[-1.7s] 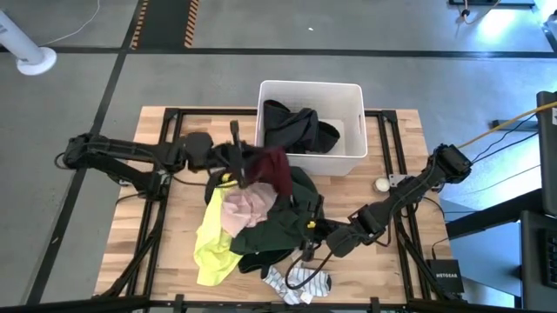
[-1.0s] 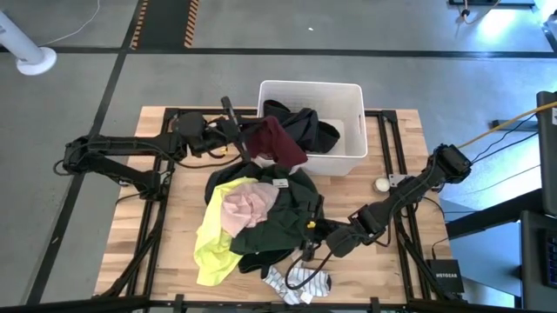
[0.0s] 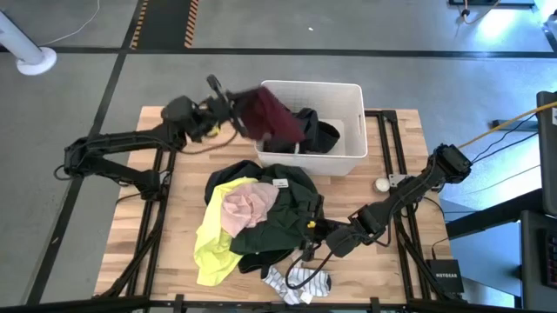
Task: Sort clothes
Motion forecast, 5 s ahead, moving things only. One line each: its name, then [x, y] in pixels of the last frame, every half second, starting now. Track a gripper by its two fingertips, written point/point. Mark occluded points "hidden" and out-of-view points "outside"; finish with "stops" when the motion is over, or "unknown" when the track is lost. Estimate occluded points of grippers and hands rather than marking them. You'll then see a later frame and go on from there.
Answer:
maroon garment: [269, 116] [273, 111] [280, 122] [281, 129] stops
pink garment: [247, 207] [247, 207] [247, 207] [247, 207] [247, 207] [246, 206] [245, 206] [266, 172] [286, 139] [298, 126] [299, 135]
robot's left gripper: [257, 92]/[257, 92] [266, 82]/[267, 83] [283, 97]/[285, 105] [256, 122]/[256, 134] [237, 190]/[233, 201] [232, 194]/[228, 206] [221, 167]/[220, 180] [221, 169]/[220, 182] [224, 170]/[223, 183] stops
robot's right gripper: [283, 231]/[288, 210] [284, 231]/[288, 210] [282, 229]/[287, 207] [283, 229]/[288, 207] [273, 224]/[276, 204] [261, 224]/[261, 203] [254, 205]/[255, 191] [258, 186]/[258, 184] [304, 103]/[305, 102] [304, 109]/[309, 103] [306, 156]/[310, 140]

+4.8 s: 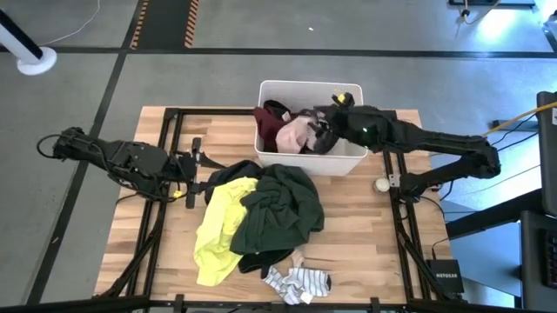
pink garment: [298, 135] [302, 135] [306, 136] [309, 143] [311, 151] [309, 151] [316, 146] stops
robot's right gripper: [305, 123]/[313, 109] [305, 197]/[306, 180] [321, 121]/[334, 109] [322, 146]/[331, 132] [323, 172]/[329, 158] [311, 143]/[321, 131] [309, 187]/[312, 171] [320, 251]/[320, 236] [313, 278]/[310, 263] [304, 286]/[303, 270] [303, 271]/[305, 260]

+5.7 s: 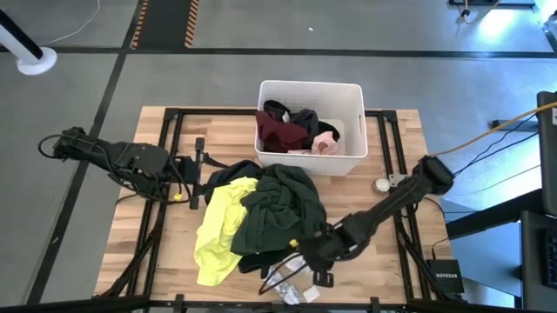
white striped sock: [300, 263] [309, 202] [318, 141] [320, 127] [319, 140] [323, 142] [323, 142] [323, 142] [323, 142] [323, 142] hidden
beige sock: hidden hidden [319, 256] [319, 256] [319, 256] [319, 256] [319, 256] hidden hidden [298, 203] [304, 164]
robot's right gripper: [311, 260]/[311, 260] [305, 217]/[306, 217] [317, 132]/[317, 131] [317, 114]/[323, 110] [320, 129]/[331, 121] [314, 193]/[318, 180] [324, 245]/[324, 231] [324, 250]/[322, 237] [323, 244]/[323, 242] [310, 222]/[310, 221] [319, 148]/[320, 147]

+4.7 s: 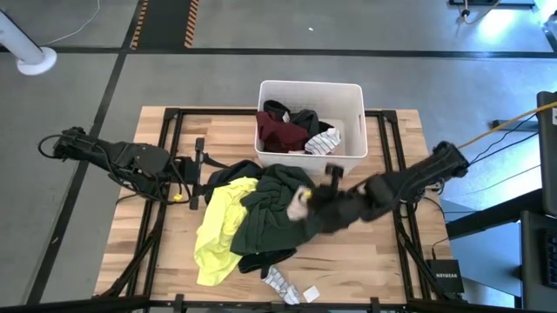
beige sock: [298, 203] [308, 138] [301, 141] [295, 144] stops
robot's right gripper: [309, 195]/[309, 194] [319, 130]/[321, 128] [318, 108]/[324, 103] [309, 116]/[322, 105] [303, 141]/[313, 129] [293, 214]/[297, 196] [288, 252]/[287, 235] [276, 275]/[273, 259] [271, 280]/[269, 264] [270, 273]/[270, 269] [271, 269]/[271, 268]

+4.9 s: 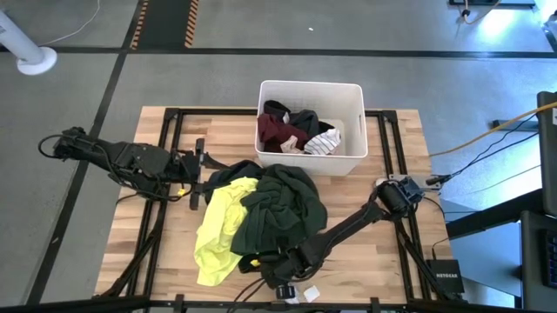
striped sock with tag: [281, 285] [277, 234] [290, 167] [306, 118] [313, 128] [310, 130] stops
robot's right gripper: [272, 269]/[272, 269] [267, 237]/[267, 237] [291, 135]/[291, 135] [308, 101]/[308, 100] [317, 115]/[317, 115] [314, 123]/[318, 118] [302, 120]/[310, 106] [300, 185]/[301, 167] [293, 227]/[290, 211] [280, 218]/[278, 202] [280, 213]/[279, 209]

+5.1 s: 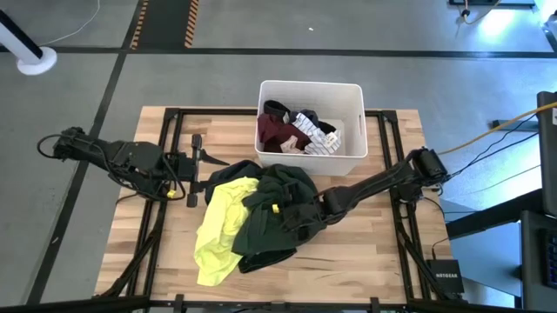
dark green garment: [280, 211] [273, 201] [282, 160] [293, 133] [302, 123] [311, 113] [320, 115] [320, 125] stops
robot's right gripper: [280, 210]/[280, 209] [280, 192]/[280, 191] [298, 148]/[299, 146] [317, 92]/[318, 91] [362, 20]/[363, 18] [325, 52]/[326, 51] [327, 98]/[327, 97] [323, 125]/[324, 123] [320, 115]/[327, 105] [300, 145]/[305, 130] [291, 217]/[289, 201]

